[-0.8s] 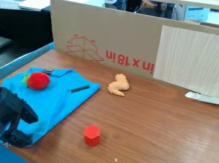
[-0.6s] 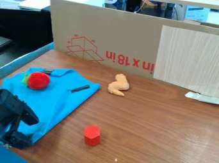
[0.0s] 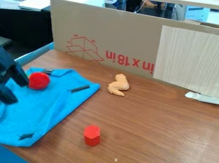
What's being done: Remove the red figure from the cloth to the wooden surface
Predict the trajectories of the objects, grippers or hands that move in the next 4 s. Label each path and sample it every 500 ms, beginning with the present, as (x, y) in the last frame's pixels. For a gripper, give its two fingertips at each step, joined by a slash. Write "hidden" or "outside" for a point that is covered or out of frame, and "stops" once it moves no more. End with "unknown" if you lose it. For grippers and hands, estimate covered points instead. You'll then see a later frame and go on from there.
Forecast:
red plush strawberry: (37, 81) (37, 81) (37, 81) (41, 84) (46, 85) (48, 75) (80, 89) (109, 98) (121, 107)
blue cloth: (38, 103) (38, 103) (38, 103) (40, 106) (43, 109) stops
black robot gripper: (27, 84)/(16, 101) (30, 69)/(22, 85) (29, 58)/(25, 72) (43, 75)/(35, 89) (49, 80)/(44, 88) (50, 68)/(46, 77) (82, 81)/(78, 91) (111, 91)/(107, 101) (113, 88)/(112, 102)

